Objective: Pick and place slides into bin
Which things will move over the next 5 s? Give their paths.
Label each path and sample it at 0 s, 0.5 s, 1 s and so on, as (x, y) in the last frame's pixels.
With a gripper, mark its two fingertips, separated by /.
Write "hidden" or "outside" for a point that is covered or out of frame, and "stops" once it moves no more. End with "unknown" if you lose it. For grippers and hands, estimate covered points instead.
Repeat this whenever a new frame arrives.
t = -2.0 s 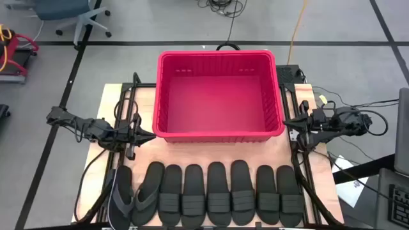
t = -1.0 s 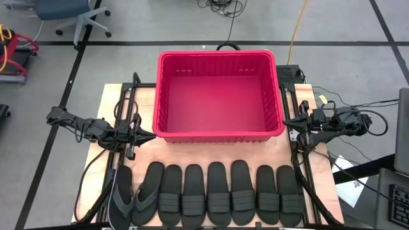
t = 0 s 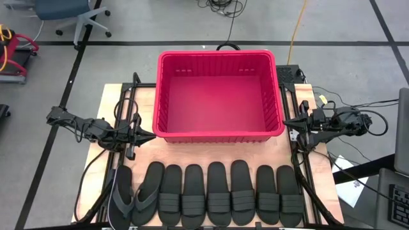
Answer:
robot's right gripper: (284, 123)/(284, 123) (283, 123)/(283, 123) (283, 123)/(283, 123) (279, 123)/(279, 123) (289, 143)/(285, 135) (316, 174)/(306, 167) (324, 205)/(314, 197) (306, 207)/(300, 195) (295, 207)/(290, 196) (292, 210)/(290, 203) (293, 208)/(293, 208)

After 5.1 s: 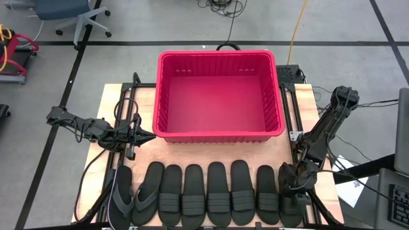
black slide sandal: (290, 195) (287, 191) (273, 150) (292, 82) (273, 71) (253, 81) (250, 93) (250, 98) (253, 102) stops
robot's right gripper: (294, 208)/(294, 208) (294, 208)/(294, 208) (267, 163)/(267, 163) (288, 95)/(288, 95) (263, 89)/(263, 88) (252, 96)/(252, 96) (249, 105)/(249, 105) (249, 108)/(249, 108) (251, 106)/(251, 105) (252, 104)/(252, 98) (246, 93)/(245, 90)

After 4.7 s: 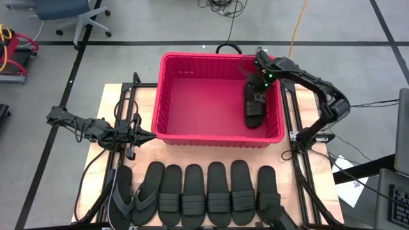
robot's left gripper: (157, 137)/(156, 138) (157, 137)/(156, 138) (155, 132)/(155, 133) (143, 114)/(142, 114) (169, 110)/(169, 110) (214, 122)/(214, 122) (220, 149)/(220, 149) (221, 139)/(221, 139) (217, 122)/(217, 122) (197, 111)/(197, 111) (194, 117)/(194, 117)
robot's right gripper: (250, 96)/(251, 90) (254, 97)/(254, 96) (269, 114)/(269, 114) (276, 115)/(276, 115) (277, 120)/(277, 120) (278, 122)/(278, 122) (284, 127)/(284, 127) (286, 130)/(286, 130) (265, 136)/(265, 136) (265, 157)/(265, 157) (284, 194)/(284, 194)

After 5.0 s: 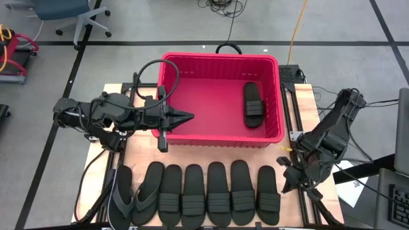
black slide sandal: (268, 195) (268, 195) (268, 195) (268, 195) (271, 197) (277, 198) (280, 166) (282, 105) (258, 93) (244, 92) (234, 102)
robot's left gripper: (194, 117)/(194, 117) (194, 118)/(194, 119) (194, 120)/(194, 121) (194, 119)/(194, 121) (194, 117)/(194, 118) (194, 117)/(194, 118) (194, 118)/(194, 118) (196, 117)/(196, 119) (201, 117)/(201, 118) (196, 113)/(196, 114) (186, 100)/(186, 102)
robot's right gripper: (284, 194)/(284, 194) (280, 200)/(277, 194) (276, 200)/(273, 193) (273, 203)/(271, 196) (272, 203)/(272, 203) (282, 210)/(282, 210) (289, 180)/(289, 180) (283, 118)/(283, 118) (262, 108)/(262, 108) (241, 99)/(241, 99) (235, 108)/(235, 108)

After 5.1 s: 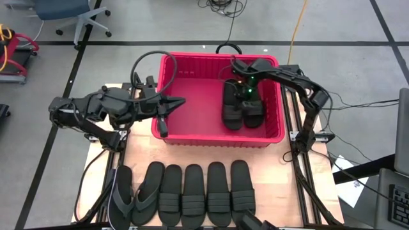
robot's left gripper: (185, 100)/(185, 101) (184, 93)/(185, 94) (184, 93)/(185, 94) (184, 93)/(185, 95) (183, 97)/(184, 98) (185, 102)/(185, 103) (186, 113)/(186, 115) (186, 122)/(186, 122) (205, 128)/(205, 128) (208, 126)/(208, 126) (202, 132)/(202, 133)
robot's right gripper: (234, 109)/(234, 109) (236, 108)/(236, 108) (237, 108)/(236, 106) (236, 105)/(236, 101) (233, 91)/(233, 90) (239, 107)/(239, 107) (244, 124)/(244, 124) (251, 136)/(251, 136) (268, 146)/(268, 146) (274, 161)/(274, 161) (264, 185)/(264, 185)

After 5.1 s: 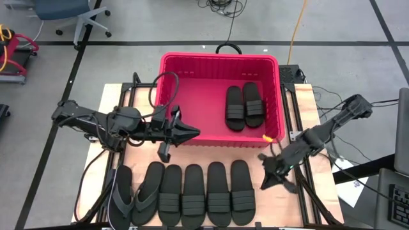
large black slide sandal: (242, 192) (242, 192) (242, 192) (244, 193) (246, 195) (258, 162) (273, 120) (265, 95) (232, 95) (217, 99) (213, 104)
robot's left gripper: (199, 133)/(199, 135) (192, 137)/(192, 137) (192, 136)/(192, 138) (192, 136)/(192, 138) (192, 136)/(192, 138) (192, 136)/(192, 138) (195, 124)/(194, 125) (194, 109)/(195, 110) (194, 109)/(195, 111) (181, 101)/(181, 103) (177, 95)/(178, 97)
robot's right gripper: (263, 190)/(263, 190) (252, 196)/(249, 190) (251, 200)/(248, 191) (248, 199)/(246, 193) (250, 200)/(250, 199) (264, 199)/(264, 199) (276, 128)/(276, 128) (268, 104)/(268, 104) (238, 105)/(238, 105) (219, 106)/(219, 106) (216, 108)/(216, 108)

